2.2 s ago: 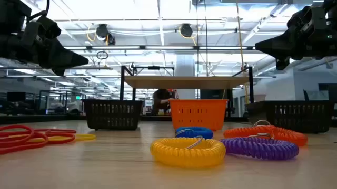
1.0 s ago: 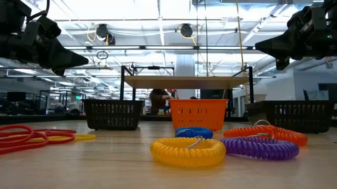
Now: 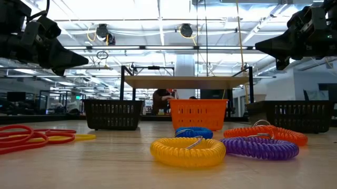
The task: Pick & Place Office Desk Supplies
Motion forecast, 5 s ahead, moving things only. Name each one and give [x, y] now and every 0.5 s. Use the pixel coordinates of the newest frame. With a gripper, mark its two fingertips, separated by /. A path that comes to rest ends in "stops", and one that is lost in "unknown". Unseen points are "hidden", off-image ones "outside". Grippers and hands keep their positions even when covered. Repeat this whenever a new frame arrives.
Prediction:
robot's left gripper: [88, 61]/[87, 61] [89, 55]/[89, 55] [89, 57]/[88, 56] [91, 68]/[91, 68] [96, 52]/[96, 52] [93, 47]/[93, 47] [87, 49]/[87, 49] [50, 96]/[48, 97] [50, 119]/[43, 123] [48, 133]/[40, 139] [46, 132]/[46, 132]
robot's right gripper: [258, 49]/[258, 49] [257, 43]/[257, 43] [257, 40]/[257, 40] [258, 48]/[258, 48] [257, 51]/[257, 51] [257, 50]/[257, 50] [257, 50]/[257, 50] [257, 50]/[257, 50] [257, 50]/[257, 50] [257, 52]/[257, 52] [257, 55]/[257, 55]

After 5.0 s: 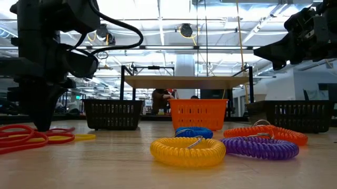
red rubber band: [54, 131] [61, 130] [68, 129] [73, 128] [73, 128] [73, 128] [71, 116] [68, 86] [63, 62] [101, 49] [113, 77]
robot's left gripper: [46, 132]/[46, 132] [57, 63]/[57, 63] [87, 15]/[87, 15] [83, 50]/[83, 50] [70, 109]/[60, 111] [72, 130]/[62, 133] [64, 130]/[64, 130] [63, 68]/[63, 68] [66, 47]/[66, 47] [97, 34]/[97, 34] [115, 91]/[115, 91]

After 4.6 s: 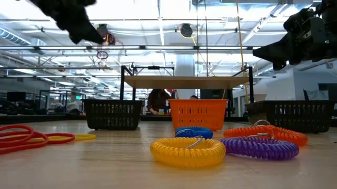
red rubber band: [109, 46] [115, 84] [117, 112] [116, 122] stops
robot's left gripper: [104, 43]/[104, 43] [114, 98]/[114, 98] [115, 100]/[114, 99] [120, 59]/[118, 53] [111, 42]/[111, 42] [103, 54]/[103, 54] [95, 59]/[95, 59] [96, 63]/[95, 63] [96, 63]/[96, 62] [96, 60]/[96, 59] [96, 60]/[96, 59]
robot's right gripper: [256, 56]/[256, 56] [256, 56]/[256, 56] [256, 56]/[256, 56] [256, 57]/[256, 57] [256, 57]/[256, 57] [256, 57]/[256, 57] [256, 57]/[256, 57] [254, 52]/[254, 52] [246, 55]/[245, 56] [249, 46]/[237, 55] [257, 76]/[241, 82]

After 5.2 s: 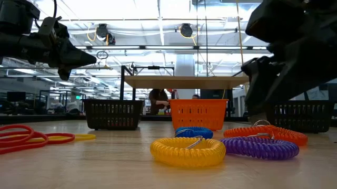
orange spiral wrist keychain: [281, 135] [281, 135] [277, 135] [270, 120] [261, 52] [276, 6] [284, 27] [264, 42] [214, 80] hidden hidden
robot's right gripper: [257, 90]/[243, 93] [258, 98]/[244, 100] [256, 112]/[245, 112] [248, 108]/[248, 108] outside outside outside [254, 14]/[254, 14] [199, 60]/[199, 60] [194, 80]/[194, 81] [200, 31]/[199, 35]

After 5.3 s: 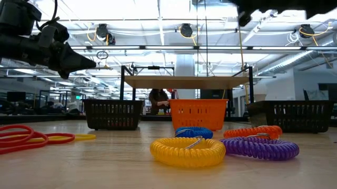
robot's left gripper: [96, 65]/[96, 64] [95, 64]/[95, 64] [94, 65]/[94, 64] [92, 65]/[92, 65] [92, 66]/[92, 66] [92, 66]/[92, 66] [91, 70]/[91, 70] stops
robot's right gripper: outside [267, 1]/[267, 1] [271, 15]/[271, 15] [266, 34]/[266, 34] [263, 35]/[263, 36] [269, 14]/[265, 19] [263, 3]/[260, 9] outside outside outside outside

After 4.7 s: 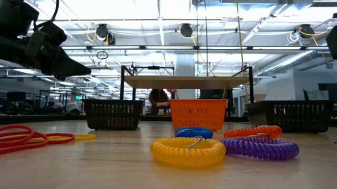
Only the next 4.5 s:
yellow packet: hidden hidden hidden hidden hidden hidden hidden [316, 7] [284, 17] [266, 84]
robot's right gripper: outside outside outside outside outside outside outside outside [274, 14]/[270, 19] [266, 80]/[266, 81]

